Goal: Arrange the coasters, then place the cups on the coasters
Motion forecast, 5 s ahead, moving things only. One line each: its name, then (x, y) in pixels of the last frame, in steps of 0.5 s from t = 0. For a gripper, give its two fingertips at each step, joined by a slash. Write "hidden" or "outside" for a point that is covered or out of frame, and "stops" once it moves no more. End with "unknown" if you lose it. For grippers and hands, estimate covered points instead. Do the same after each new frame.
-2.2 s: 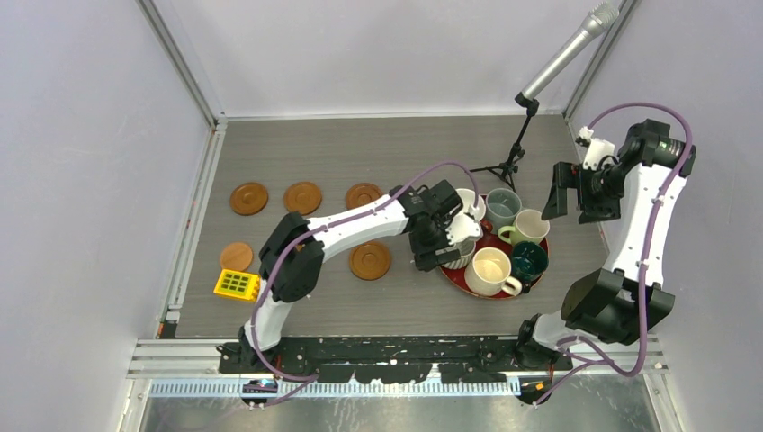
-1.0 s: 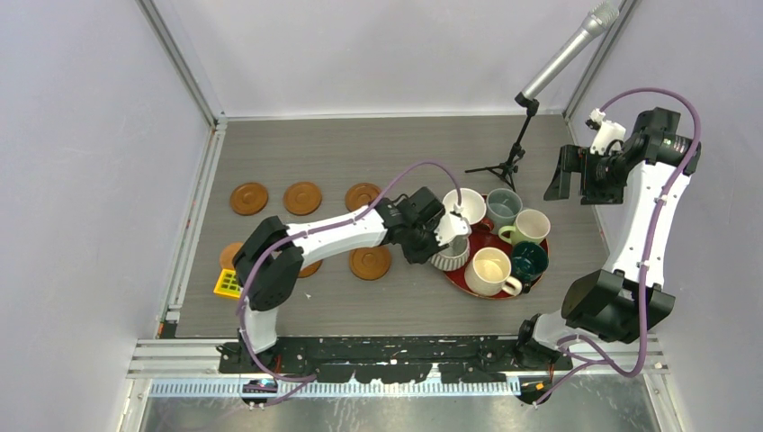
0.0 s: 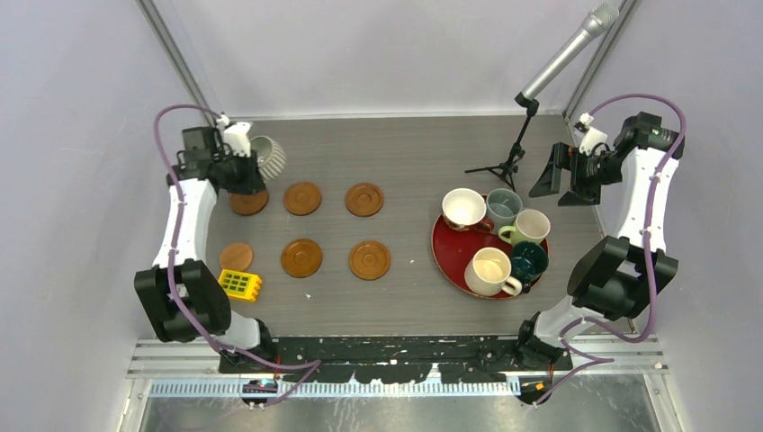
ribbed grey-white cup: (267, 158) (240, 172) (243, 182) (244, 185) stops
robot's left gripper: (259, 185)/(265, 185) (229, 196)/(233, 197) (232, 204)/(236, 206) (229, 201)/(234, 203) (230, 205)/(235, 207) (230, 208)/(234, 210) (225, 207)/(240, 215) (203, 193)/(230, 206) (236, 169)/(262, 191) (288, 171)/(308, 198) (293, 172)/(313, 199)
robot's right gripper: (531, 194)/(558, 203) (534, 194)/(561, 202) (538, 199)/(566, 206) (538, 200)/(568, 207) (538, 201)/(568, 207) (538, 203)/(567, 210) (538, 203)/(567, 210) (535, 199)/(563, 207) (549, 195)/(574, 206) (555, 218)/(576, 227) (566, 234)/(579, 239)

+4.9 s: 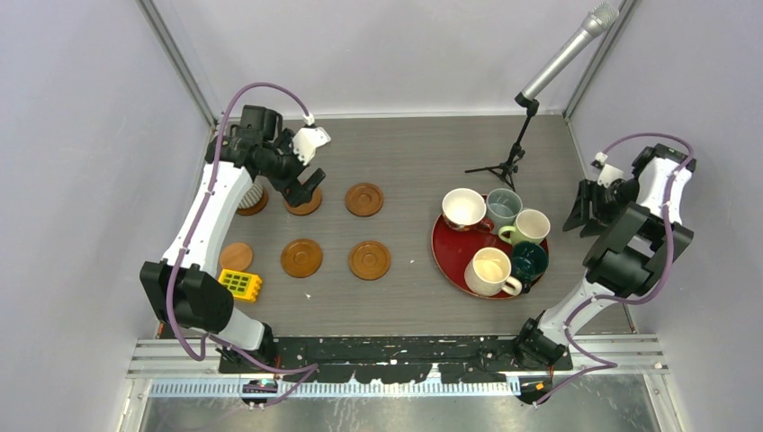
red cup with white interior: (465, 210) (465, 210) (465, 210) (465, 210) (444, 208) stops
cream mug: (490, 272) (490, 272) (490, 272) (490, 272) (468, 270) stops
round red tray: (490, 246) (490, 246) (490, 246) (490, 246) (469, 244) stops
grey-blue mug: (503, 208) (503, 208) (503, 208) (503, 208) (482, 205) (482, 205) (482, 205) (482, 205) hidden hidden hidden
light green mug: (528, 228) (528, 228) (528, 228) (528, 228) (507, 226) stops
dark teal mug: (528, 263) (528, 263) (528, 263) (528, 263) (505, 260) stops
robot's left gripper: (292, 172)/(312, 199) (297, 173)/(317, 200) (303, 175)/(323, 202) (309, 181)/(329, 208) (322, 190)/(342, 215) (379, 204)/(397, 232) (418, 193)/(442, 219) (356, 164)/(386, 181) (330, 163)/(362, 179) stops
robot's right gripper: (564, 229)/(580, 235) (546, 242)/(557, 248) (538, 247)/(547, 250) (539, 250)/(541, 251) (519, 249)/(521, 249) (529, 231)/(544, 237) (539, 207)/(559, 214) (474, 213)/(495, 208) (455, 230)/(477, 223) (452, 232)/(475, 224) (448, 234)/(470, 225)

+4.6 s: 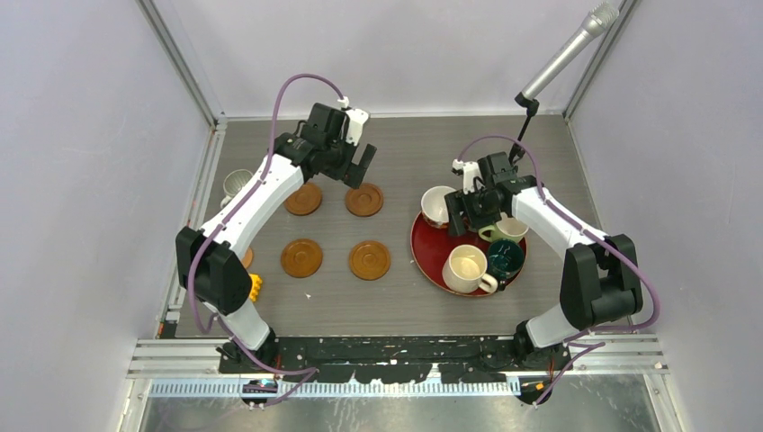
red cup with white interior: (442, 208) (440, 209) (438, 211) (438, 211) (438, 211) (438, 211) (439, 210) (441, 209) (438, 205) (429, 197) (378, 181)
robot's left gripper: (330, 164)/(362, 179) (330, 163)/(361, 179) (328, 167)/(360, 182) (332, 179)/(364, 191) (389, 224)/(417, 245) (410, 230)/(434, 248) (408, 222)/(423, 232) (413, 221)/(428, 233) (420, 225)/(424, 228) (412, 219)/(416, 222) (355, 199)/(359, 202)
robot's right gripper: (451, 233)/(474, 224) (445, 235)/(467, 226) (424, 244)/(445, 234) (417, 241)/(437, 231) (461, 194)/(484, 193) (486, 187)/(511, 193) (487, 191)/(511, 198) stops

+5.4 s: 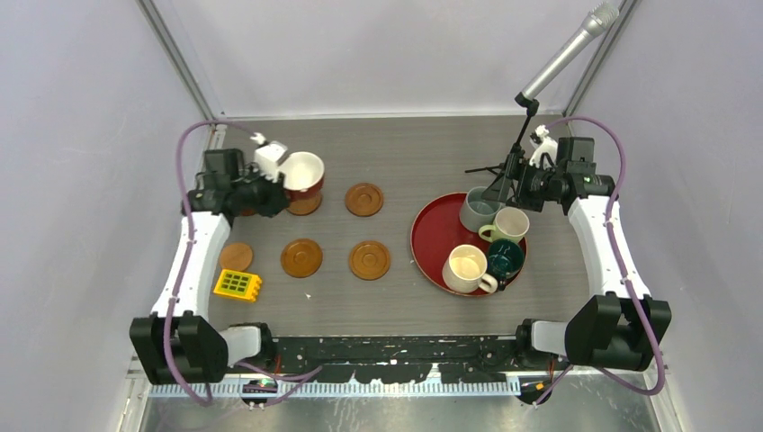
red cup with white interior: (302, 174) (239, 203) (217, 217) (223, 230) (230, 237) (232, 241) stops
robot's left gripper: (284, 199)/(289, 202) (222, 229)/(227, 231) (201, 240)/(205, 243) (207, 250)/(211, 253) (212, 254)/(215, 258) (215, 258)/(218, 261) (213, 256)/(222, 266) (212, 257)/(224, 271) (197, 247)/(217, 266) (205, 219)/(223, 243) (281, 174)/(301, 203)
robot's right gripper: (484, 196)/(506, 202) (480, 197)/(503, 201) (466, 181)/(490, 181) (462, 179)/(487, 177) (461, 181)/(487, 179) (461, 182)/(486, 179) (460, 183)/(486, 179) (461, 183)/(486, 179) (460, 183)/(486, 179) (464, 191)/(489, 187) (483, 197)/(508, 195)

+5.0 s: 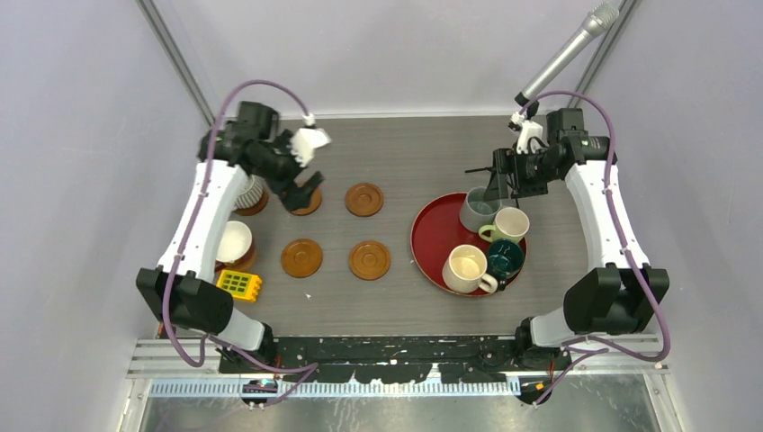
cream mug: (467, 270) (467, 270) (467, 270) (468, 270) (459, 245) (457, 237) hidden hidden (434, 237) stops
robot's left gripper: (291, 175)/(310, 204) (358, 191)/(377, 220) (407, 216)/(425, 247) (448, 253)/(464, 288) (418, 216)/(442, 242) (432, 228)/(456, 256) (446, 230)/(470, 257) (419, 226)/(443, 252) (408, 227)/(432, 253) (407, 236)/(427, 257) (409, 237)/(424, 252)
robot's right gripper: (485, 198)/(510, 195) (509, 212)/(536, 211) (514, 219)/(539, 219) (515, 227)/(540, 227) stops

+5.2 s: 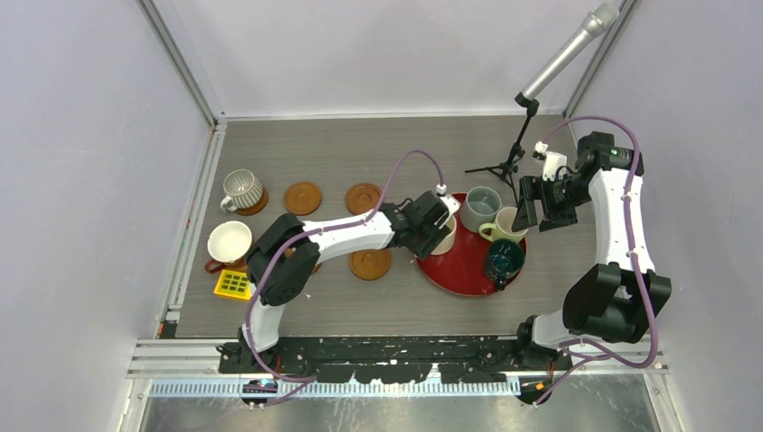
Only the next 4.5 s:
cream mug: (435, 234) (430, 227) (383, 202) (336, 176) (300, 182) (299, 184) (298, 186) stops
robot's left gripper: (411, 235)/(425, 249) (417, 237)/(421, 241) (401, 205)/(406, 208) (333, 183)/(338, 185) (288, 201)/(293, 202) (289, 197)/(293, 199) (285, 198)/(290, 200) (287, 203)/(291, 205) (286, 203)/(290, 205) (275, 195)/(296, 209)
robot's right gripper: (514, 229)/(539, 229) (514, 229)/(539, 229) (513, 223)/(538, 223) (512, 215)/(536, 217) (508, 210)/(531, 212) stops

